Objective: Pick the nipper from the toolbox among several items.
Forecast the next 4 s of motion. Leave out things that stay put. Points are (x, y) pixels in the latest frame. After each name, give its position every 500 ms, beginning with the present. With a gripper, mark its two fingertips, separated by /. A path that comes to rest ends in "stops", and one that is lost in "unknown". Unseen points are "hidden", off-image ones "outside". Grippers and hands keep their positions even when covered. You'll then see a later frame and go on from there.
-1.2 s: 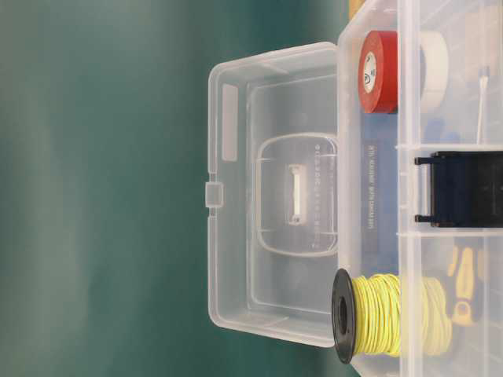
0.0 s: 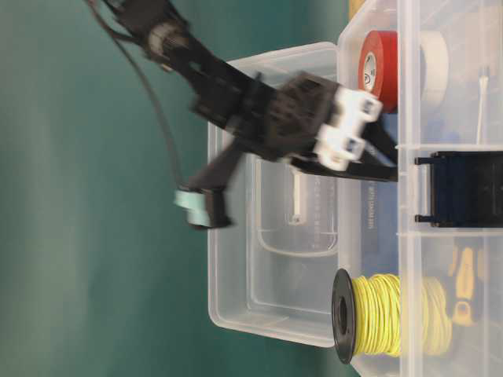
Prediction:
blue-handled nipper pliers: (442, 185) (381, 180) (321, 175) (286, 171) (339, 169) hidden hidden hidden hidden
black robot gripper: (429, 177)/(413, 177) (372, 176)/(360, 175) (314, 174)/(307, 172) (280, 173)/(275, 171) (327, 179)/(321, 177) outside outside (387, 108)/(340, 141) outside

